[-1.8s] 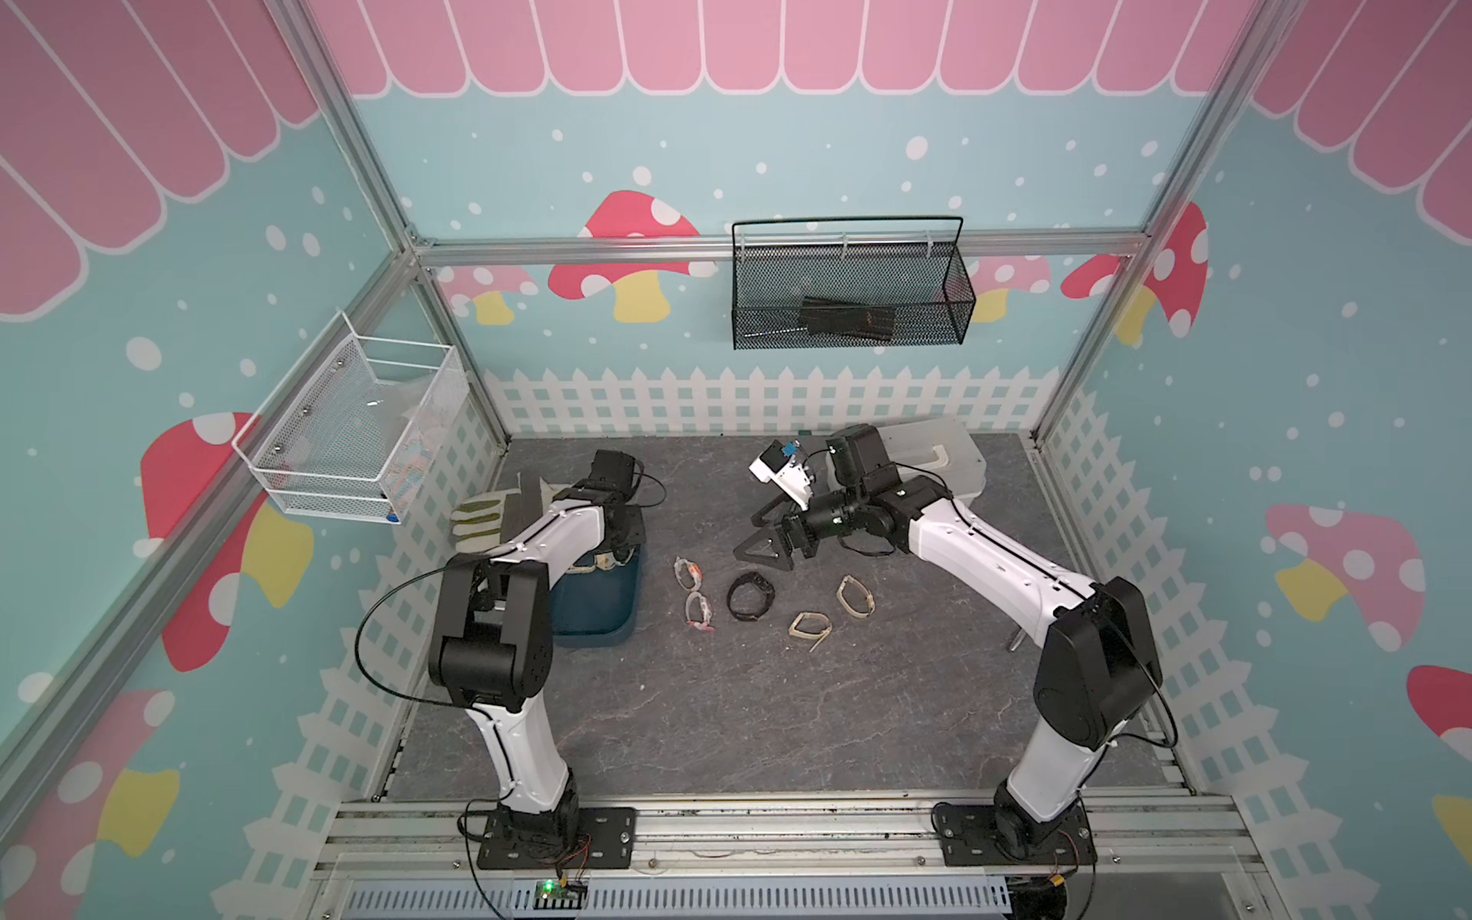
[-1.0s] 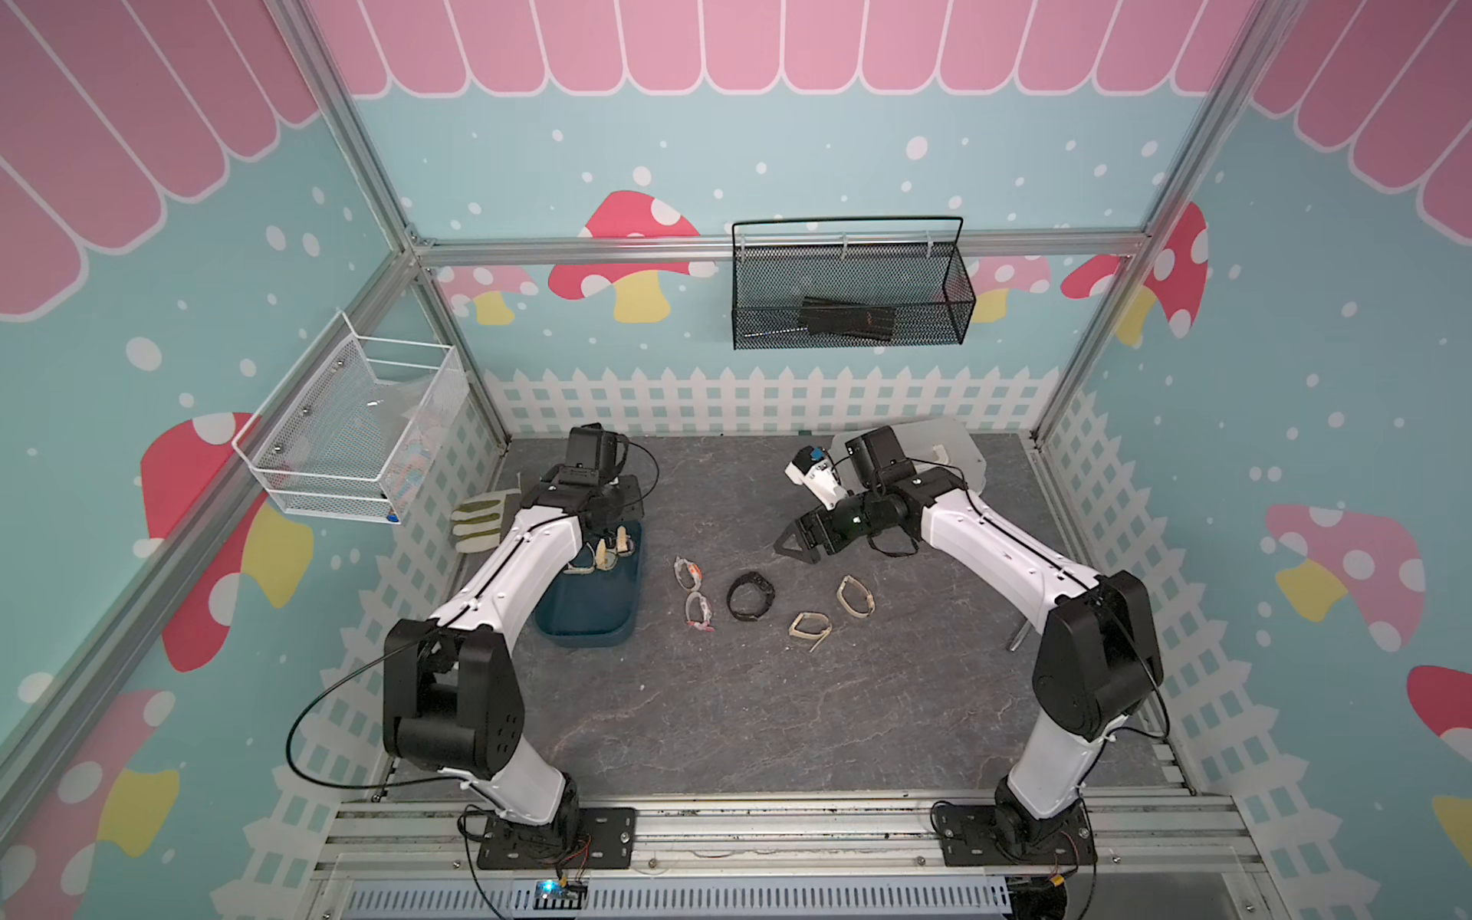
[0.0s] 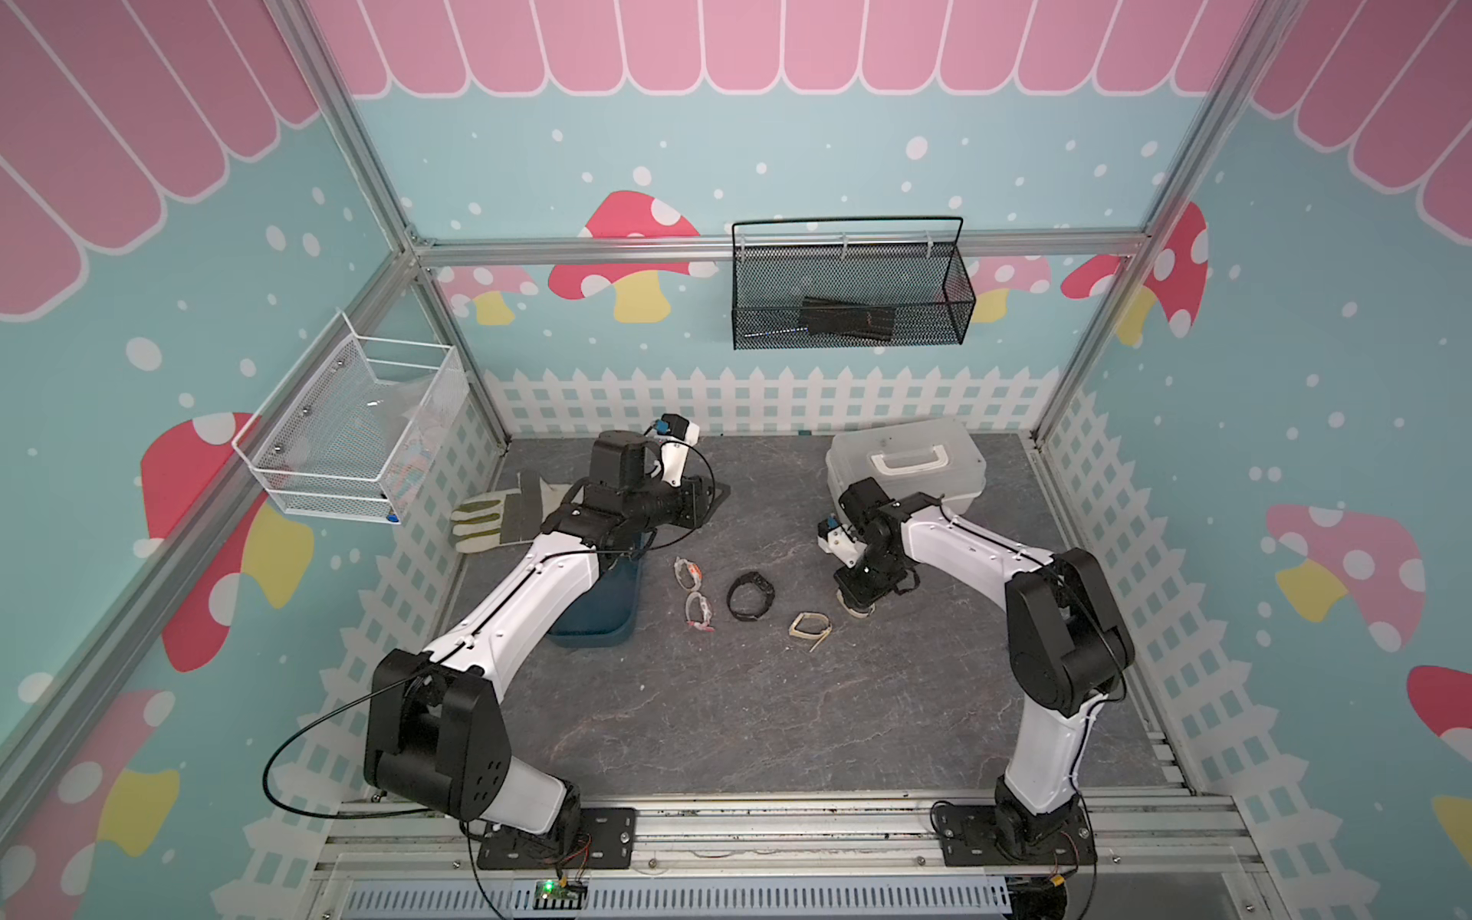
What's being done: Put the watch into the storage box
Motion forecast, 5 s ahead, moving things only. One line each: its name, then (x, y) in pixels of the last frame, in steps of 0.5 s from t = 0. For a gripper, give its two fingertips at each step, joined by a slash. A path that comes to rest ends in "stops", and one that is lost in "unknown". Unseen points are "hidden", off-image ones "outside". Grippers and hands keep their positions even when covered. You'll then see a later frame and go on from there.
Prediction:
beige round-faced watch: (856, 596) (856, 596) (831, 573) (794, 531) (781, 497) (770, 496) (770, 510) (768, 508) (755, 510) (743, 500) (689, 502)
robot's left gripper: (714, 488)/(728, 491) (714, 487)/(728, 490) (713, 488)/(728, 491) (724, 488)/(735, 492) (749, 497)/(755, 503) (754, 500)/(760, 507) (751, 506)/(757, 512) (751, 504)/(757, 510) (754, 502)/(758, 508) (756, 506)/(757, 507) (684, 472)/(685, 472)
robot's right gripper: (847, 605)/(858, 598) (841, 612)/(851, 605) (832, 604)/(833, 603) (789, 536)/(789, 535) (782, 501)/(781, 500) (769, 504)/(768, 503) (770, 516)/(769, 515) (769, 515)/(769, 515) (754, 518)/(753, 517) (755, 519)/(750, 511) (771, 518)/(783, 498)

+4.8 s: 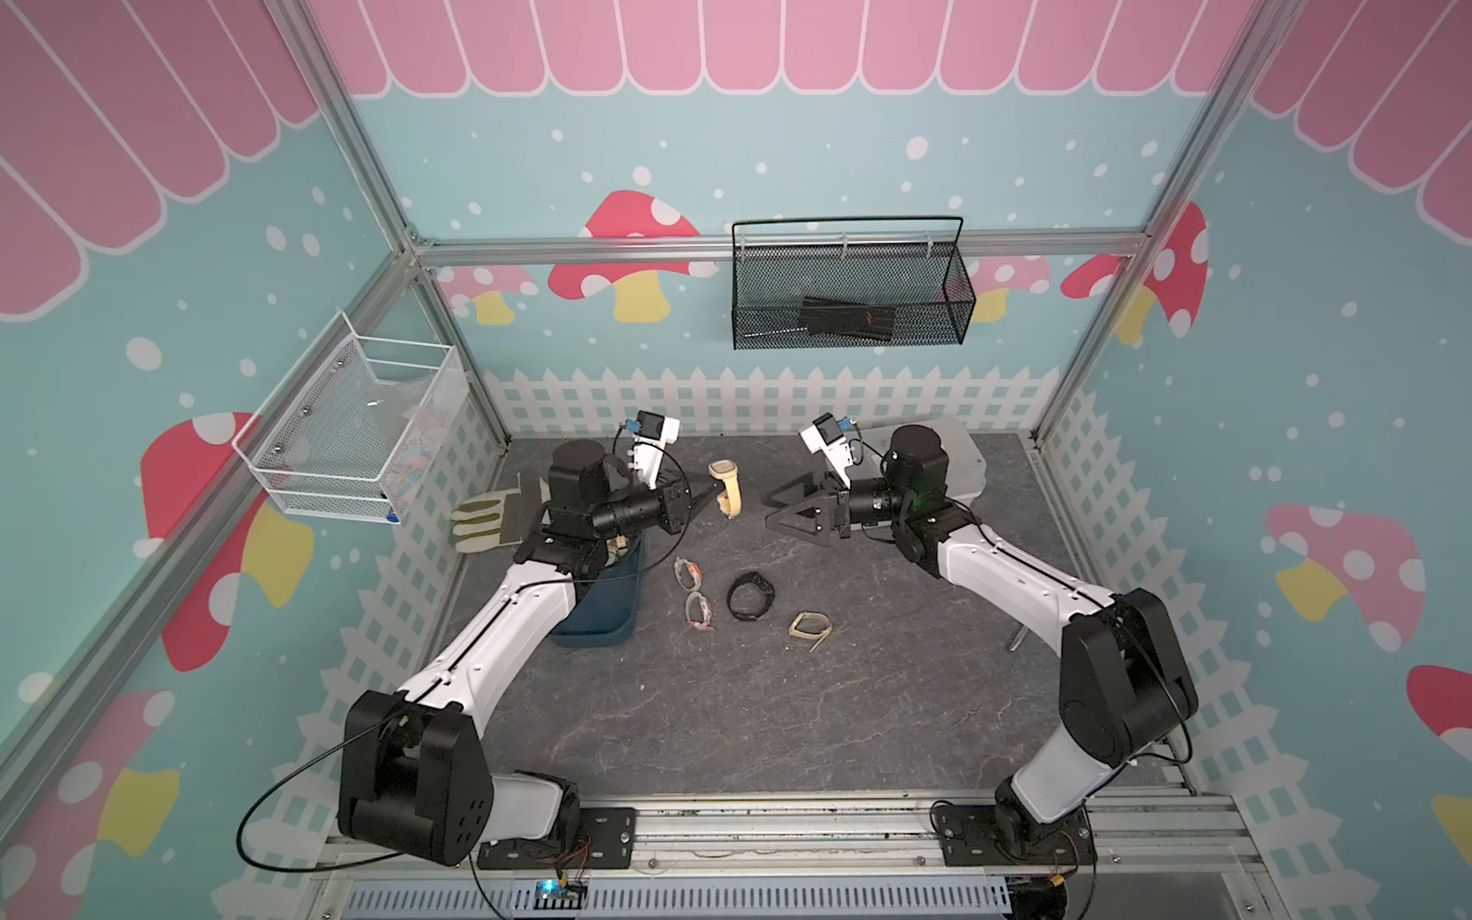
beige round-faced watch: (725, 488) (619, 530) (579, 554) (581, 559) (580, 556) (580, 554) (580, 554) (580, 554) hidden hidden hidden
cream square-faced watch: (810, 628) (810, 628) (810, 628) (810, 628) (810, 628) hidden hidden (803, 630) (781, 604) (750, 571) (733, 555)
robot's left gripper: (724, 484)/(725, 484) (588, 508)/(590, 508) (566, 549)/(568, 548) (569, 557)/(573, 555) (564, 544)/(580, 537) (596, 502)/(612, 496) (637, 490)/(653, 487) (646, 487)/(662, 485) (683, 493)/(697, 496) (718, 493)/(728, 498) (727, 489)/(734, 497)
robot's right gripper: (767, 520)/(762, 500) (790, 551)/(824, 532) (792, 574)/(827, 552) (794, 607)/(823, 580) (797, 629)/(822, 599) (794, 652)/(815, 618) (800, 651)/(811, 631) (805, 640)/(806, 638) (787, 611)/(788, 610) (750, 578)/(751, 576) (729, 565)/(729, 563)

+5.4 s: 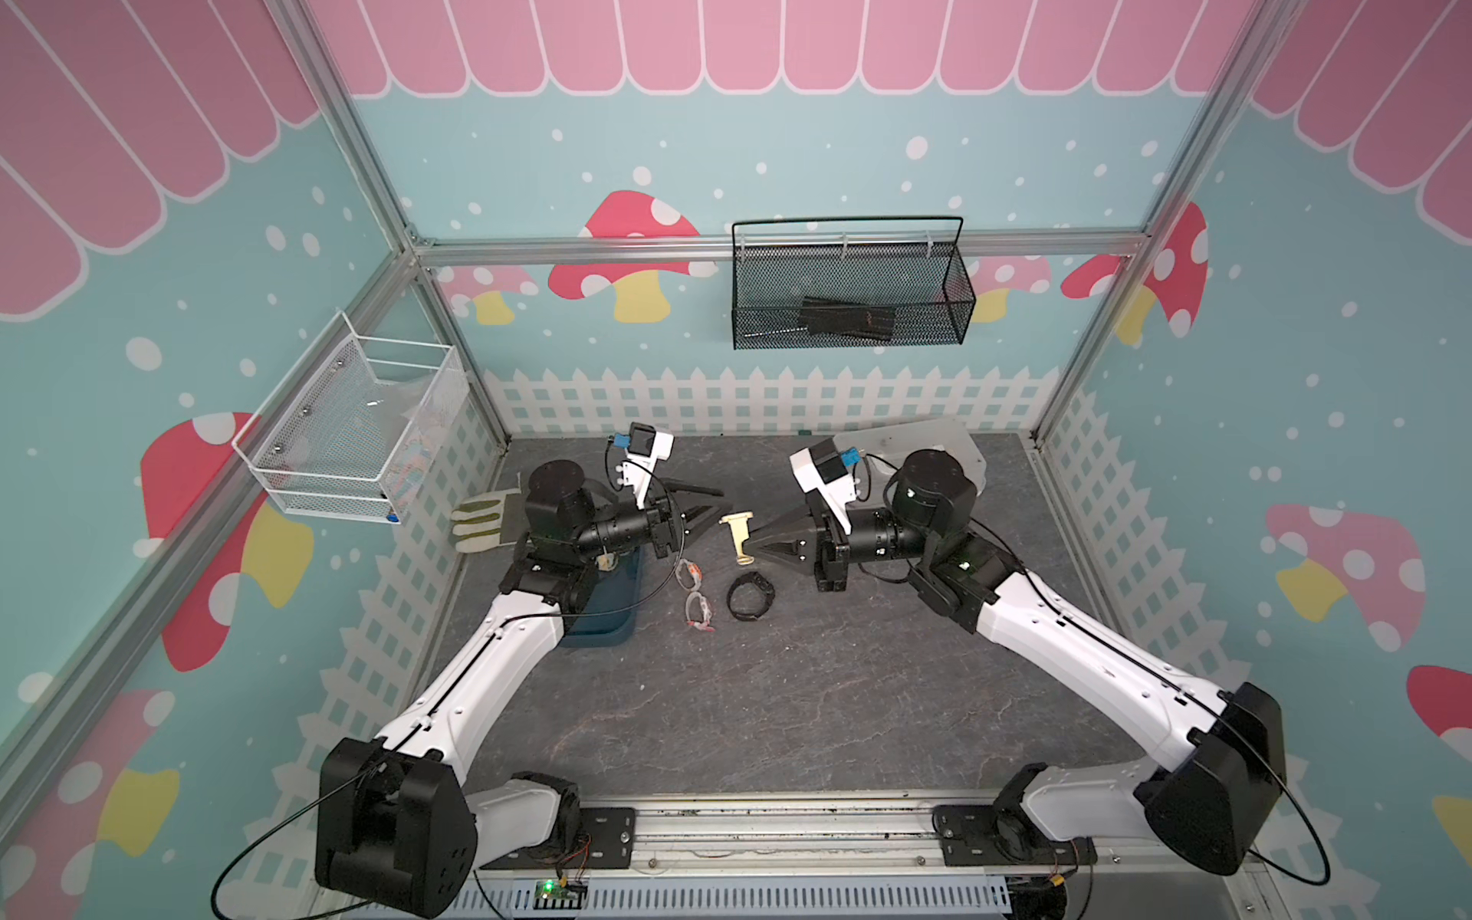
cream square-faced watch: (738, 536) (744, 522) (744, 512) (741, 507) (733, 508) (708, 492) (618, 469) (588, 528) (585, 549) stops
robot's left gripper: (723, 495)/(730, 505) (729, 493)/(733, 504) (734, 499)/(737, 511) (736, 501)/(737, 512) (737, 506)/(737, 509) (729, 503)/(730, 504) (597, 470)/(598, 470) (578, 541)/(579, 541) (576, 551)/(578, 551) (566, 553)/(584, 545) (604, 487)/(623, 479)
robot's right gripper: (743, 546)/(743, 544) (749, 527)/(748, 525) (746, 520)/(746, 518) (742, 513)/(742, 511) (732, 519)/(731, 518) (733, 539)/(737, 503) (767, 544)/(798, 509) (771, 596)/(803, 566) (777, 598)/(811, 565) (776, 599)/(808, 567) (745, 611)/(762, 585)

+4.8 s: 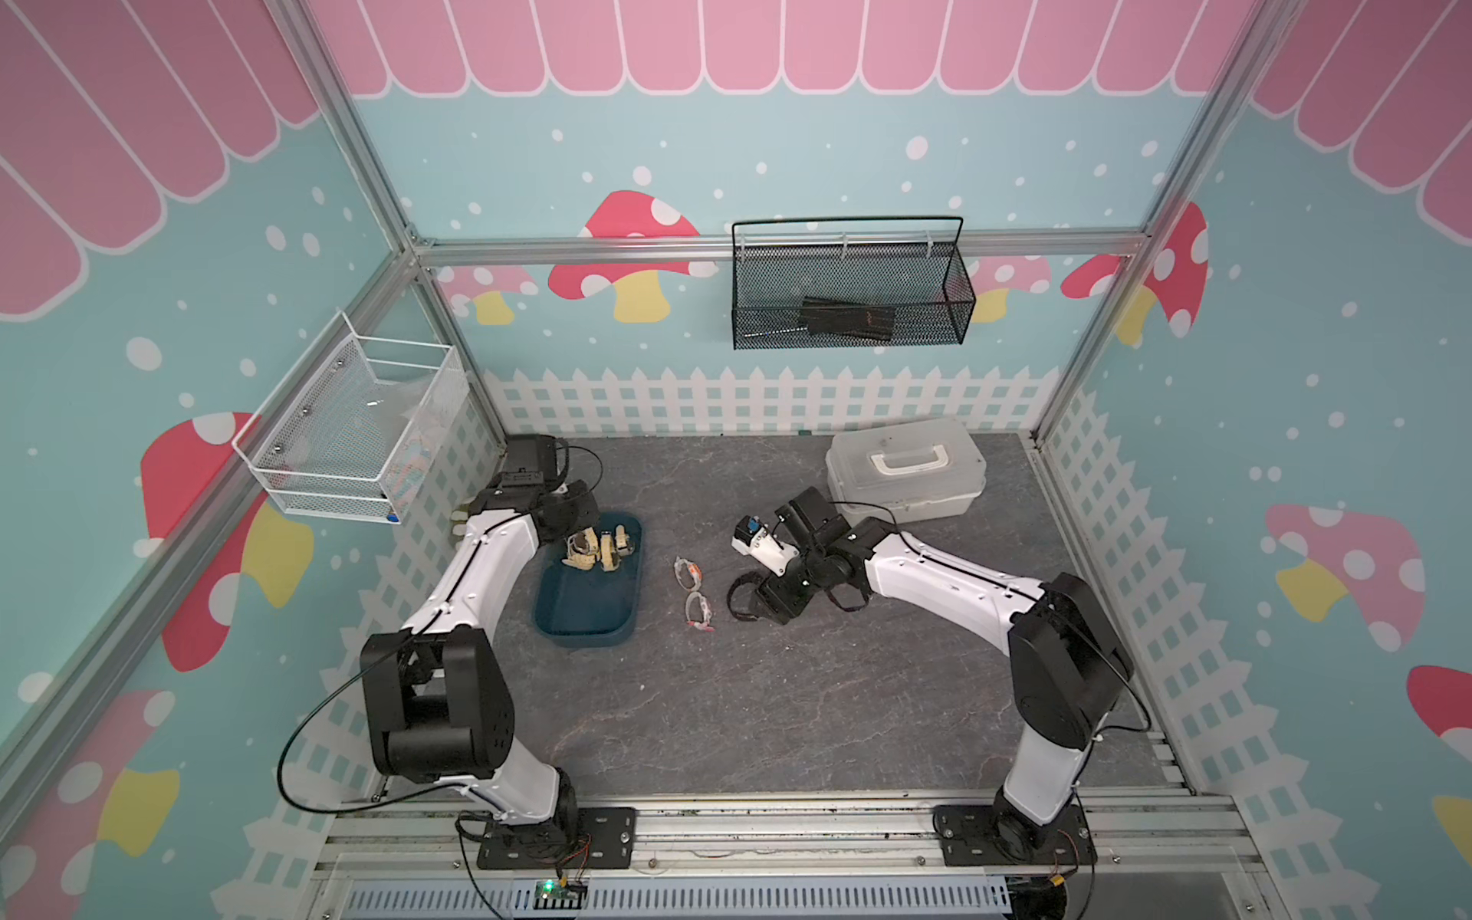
black watch: (750, 596) (750, 596) (750, 596) (750, 596) (757, 566) (766, 517) (757, 511) (731, 522) (722, 528) (713, 522) (687, 511)
robot's left gripper: (571, 519)/(591, 510) (640, 486)/(656, 481) (645, 477)/(661, 473) (648, 477)/(663, 473) (659, 479)/(675, 479) (703, 499)/(717, 509) (706, 491)/(720, 505) (712, 498)/(725, 512) (720, 507)/(721, 508) (707, 502)/(709, 503) (684, 498)/(685, 499)
robot's right gripper: (752, 609)/(775, 581) (739, 628)/(749, 609) (743, 623)/(750, 608) (747, 618)/(748, 616) (750, 579)/(751, 577) (762, 518)/(761, 517) (760, 508)/(759, 507) (736, 520)/(735, 520) (720, 528)/(718, 528) (754, 513)/(736, 509) (783, 513)/(798, 493)

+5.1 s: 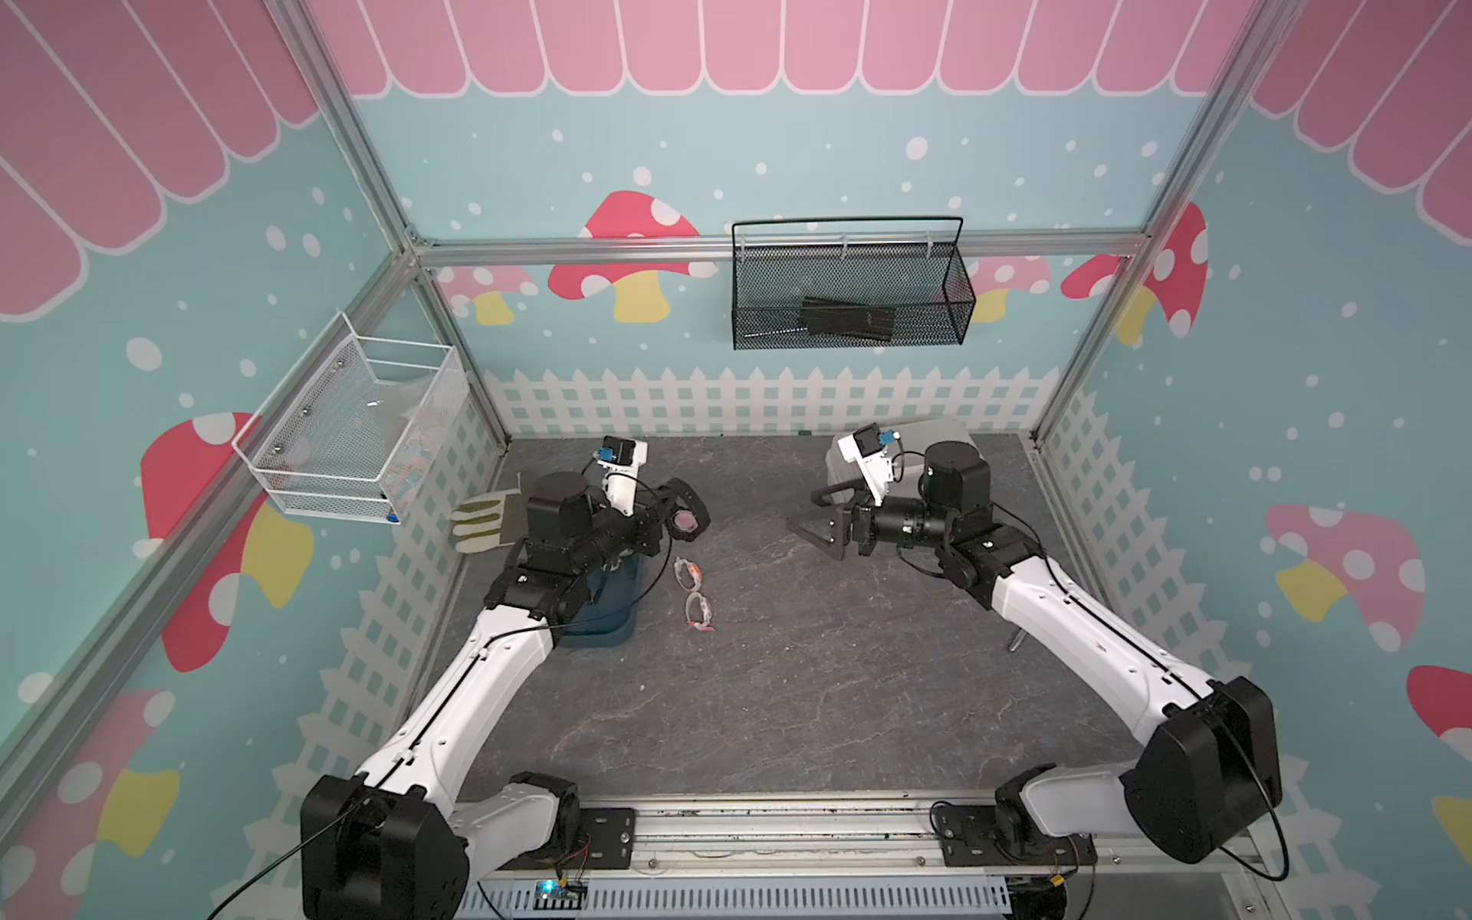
black watch: (681, 508) (622, 502) (598, 526) (600, 539) (607, 547) (614, 554) (614, 559) (612, 580) stops
robot's left gripper: (672, 493)/(673, 494) (598, 494)/(600, 494) (577, 524)/(579, 523) (583, 546)/(585, 546) (590, 555)/(594, 554) (591, 560)/(602, 556) (584, 549)/(604, 543) (613, 481)/(637, 475) (623, 479)/(645, 474) (602, 502)/(626, 494) (598, 503)/(622, 495)
robot's right gripper: (788, 522)/(811, 498) (784, 563)/(816, 536) (768, 578)/(800, 549) (763, 586)/(794, 556) (752, 601)/(786, 568) (747, 610)/(779, 578) (745, 612)/(777, 579) (742, 617)/(775, 582) (746, 612)/(773, 580) (702, 628)/(715, 591) (686, 641)/(691, 614)

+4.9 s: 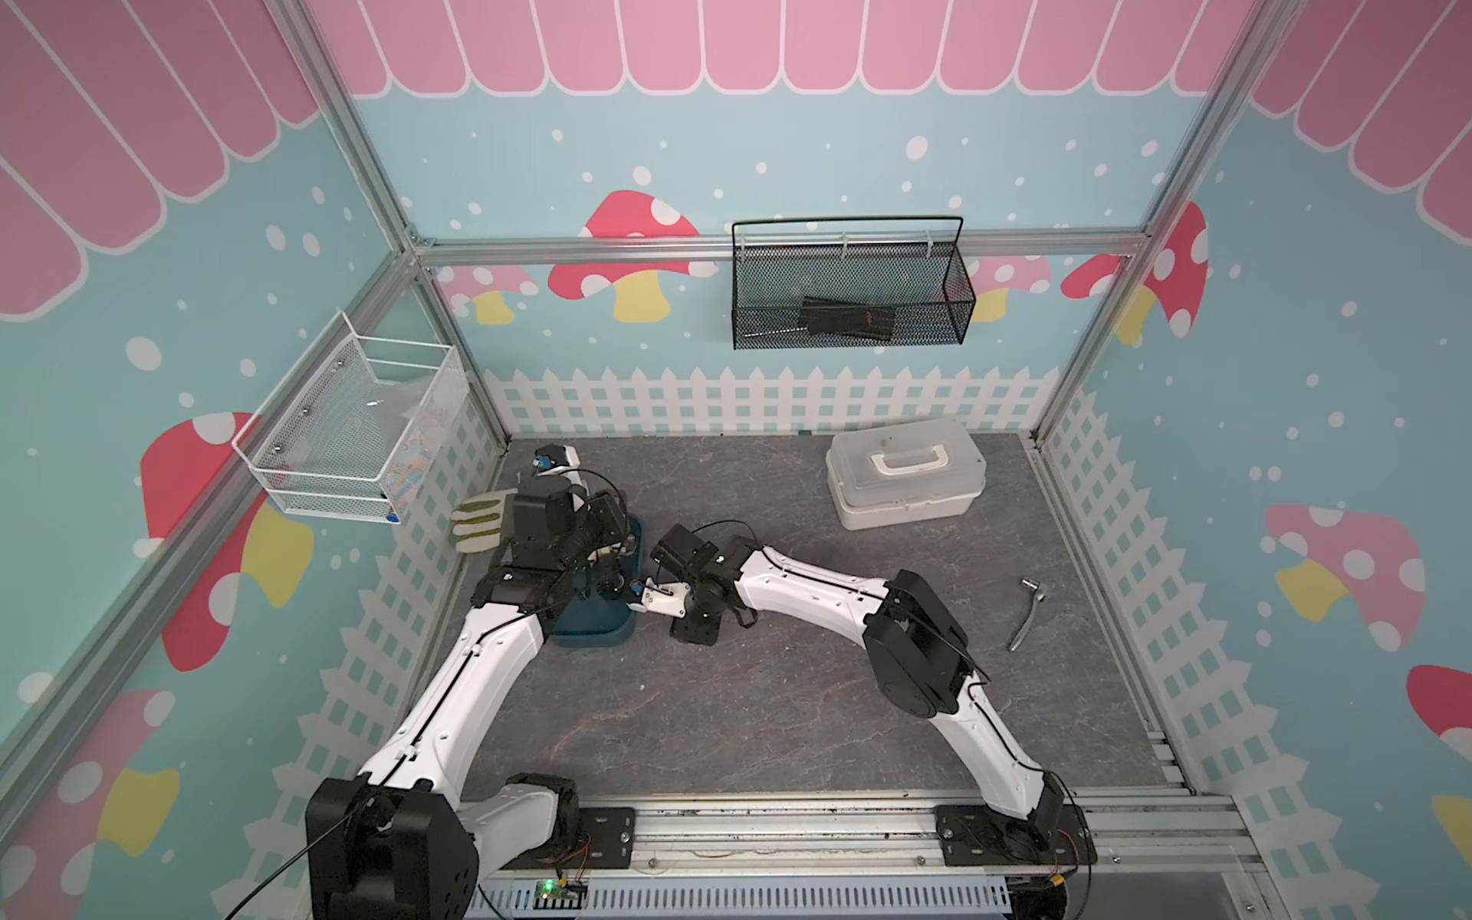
pink and white watch: hidden hidden hidden hidden (713, 543) (698, 529) (689, 524) (682, 532) (677, 540) (660, 533) (633, 529)
robot's left gripper: (599, 503)/(623, 495) (599, 504)/(623, 497) (595, 507)/(620, 499) (580, 501)/(606, 494) (615, 489)/(640, 491) (641, 504)/(667, 514) (642, 506)/(668, 519) (654, 511)/(679, 525) (667, 515)/(672, 518) (655, 514)/(656, 515) (572, 514)/(574, 514)
robot's right gripper: (683, 640)/(689, 612) (695, 631)/(697, 623) (693, 630)/(694, 628) (701, 606)/(702, 604) (708, 548)/(708, 546) (690, 518)/(689, 517) (685, 516)/(684, 515) (681, 535)/(680, 535) (675, 546)/(674, 546) (673, 561)/(658, 545) (694, 508)/(704, 488)

